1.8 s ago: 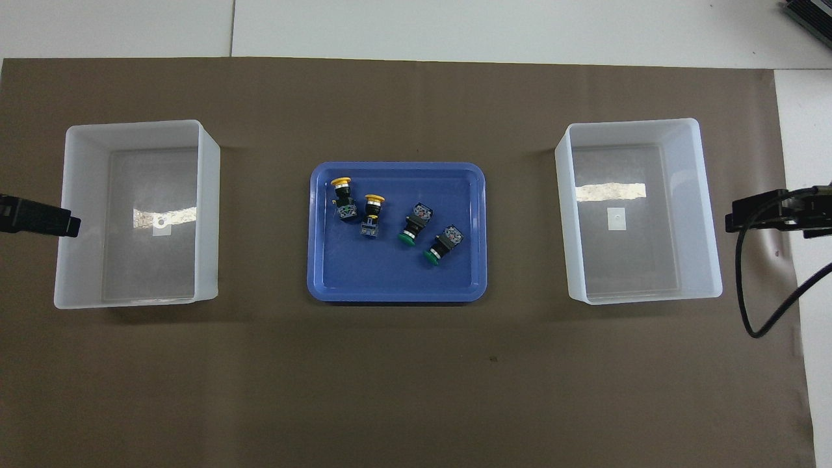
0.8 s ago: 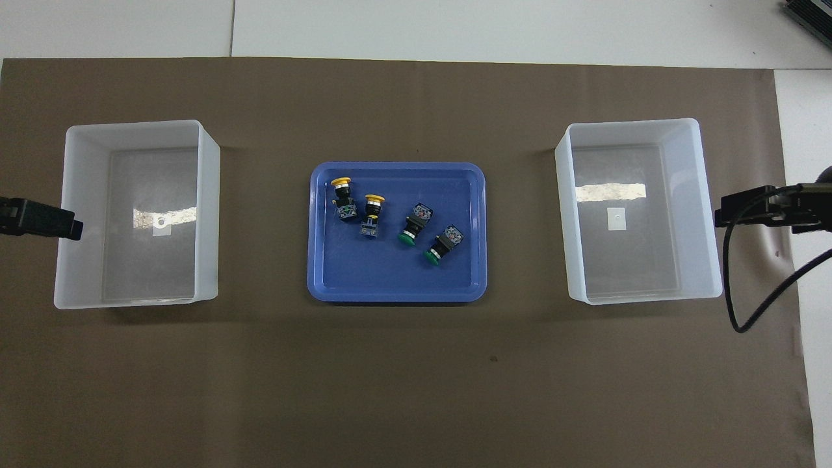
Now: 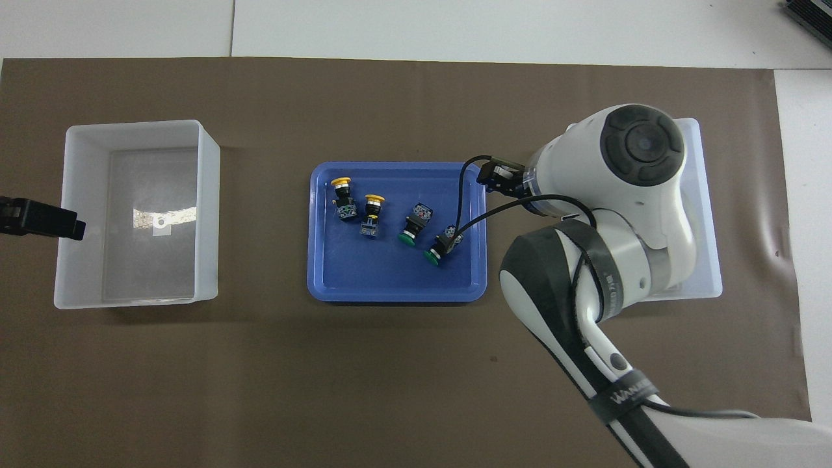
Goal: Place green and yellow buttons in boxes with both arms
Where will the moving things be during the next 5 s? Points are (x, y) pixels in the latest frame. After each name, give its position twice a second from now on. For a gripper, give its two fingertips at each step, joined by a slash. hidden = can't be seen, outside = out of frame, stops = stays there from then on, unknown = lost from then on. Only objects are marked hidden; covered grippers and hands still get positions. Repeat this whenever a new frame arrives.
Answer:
green button: (443, 244) (443, 244) (443, 244) (443, 244) (459, 235) (539, 214) (643, 199) hidden (628, 214) stops
robot's left gripper: (75, 230)/outside (77, 230)/(1, 223) (78, 230)/(2, 223) (77, 230)/(2, 223) (77, 230)/(2, 223) (77, 229)/(2, 223) (111, 208)/(38, 197) (202, 178)/(138, 165) (299, 169)/(246, 162) (348, 181)/(302, 178) (355, 190)/(329, 189)
robot's right gripper: (540, 208)/(491, 187) (470, 235)/(434, 201) (462, 246)/(432, 213) (460, 250)/(439, 227) (460, 242)/(446, 227) (555, 214)/(534, 200) (657, 189)/(634, 188) (644, 186)/(625, 193) (635, 200)/(615, 210) (670, 183)/(626, 200) (618, 181)/(569, 175)

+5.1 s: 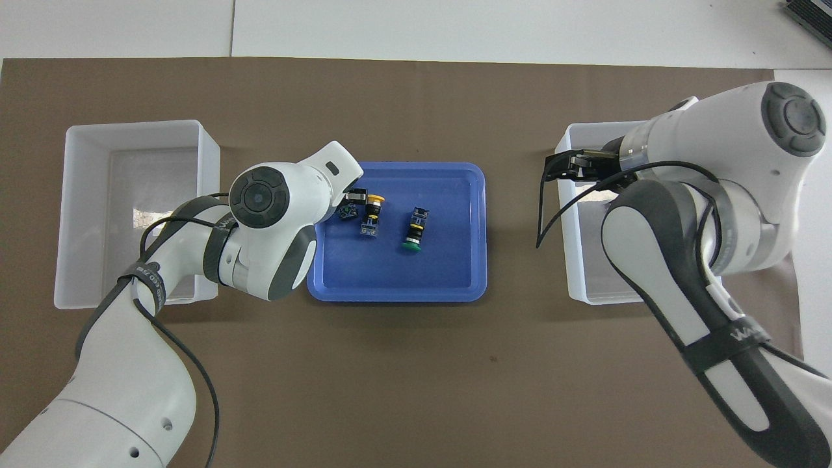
yellow button: (345, 199) (346, 200) (345, 201) (285, 181) (206, 166) (163, 169) (166, 179) (174, 181) (177, 179) (177, 179) hidden
green button: (416, 229) (416, 229) (416, 229) (416, 229) (428, 217) (509, 185) (604, 191) (622, 225) (609, 239) stops
robot's left gripper: (353, 192)/(330, 191) (356, 196)/(334, 196) (355, 199)/(336, 199) (299, 175)/(276, 177) (213, 160)/(189, 162) (172, 165)/(151, 166) (174, 175)/(154, 175) (182, 174)/(161, 173) (180, 153)/(134, 149) (244, 157)/(197, 155) (353, 194)/(306, 195)
robot's right gripper: (596, 184)/(548, 175) (497, 195)/(452, 183) (450, 215)/(407, 207) (444, 227)/(404, 225) (432, 218)/(417, 215) (523, 177)/(505, 174) (620, 184)/(603, 189) (623, 223)/(609, 231) (627, 227)/(604, 239) (680, 186)/(629, 200) (715, 193)/(656, 180)

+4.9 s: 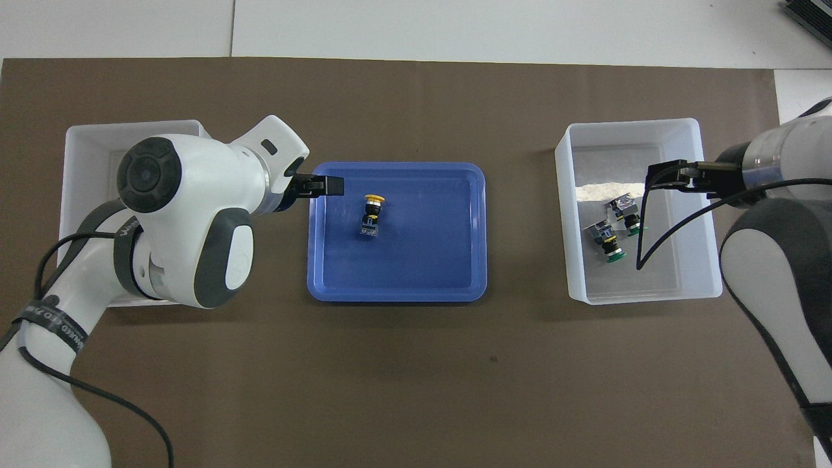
yellow button: (372, 216) hidden hidden hidden (217, 157) (145, 153) (137, 161) (146, 169) stops
robot's left gripper: (334, 185)/(286, 186) (399, 217)/(355, 218) (389, 224)/(363, 224) (353, 200)/(338, 201) (226, 166)/(209, 168) (142, 162)/(124, 163) (143, 170)/(126, 171) (152, 177)/(135, 178) (158, 169)/(110, 169) (167, 178)/(113, 169) (118, 178)/(57, 168)
robot's right gripper: (707, 191)/(649, 183) (775, 199)/(707, 181) (812, 206)/(740, 191) (817, 204)/(745, 192) (808, 206)/(735, 196) (814, 211)/(741, 200) stops

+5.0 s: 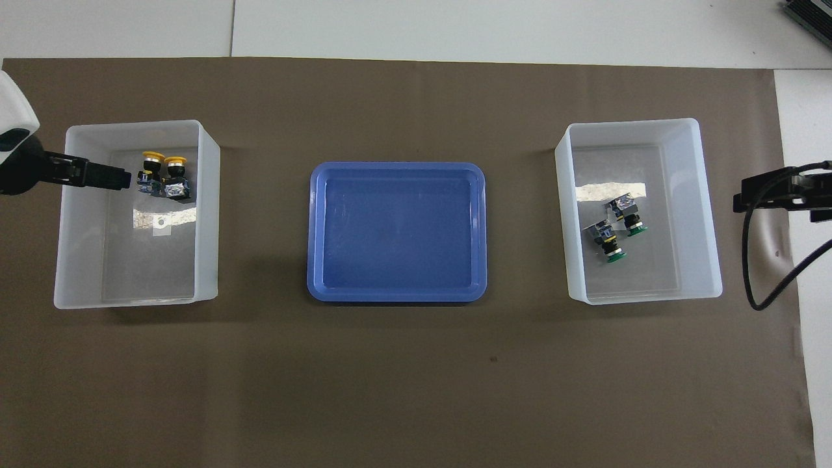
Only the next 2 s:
robot's left gripper: (121, 178)/(60, 168) (79, 185)/(9, 171) (75, 196)/(2, 184) (77, 238)/(3, 228) (80, 238)/(7, 228)

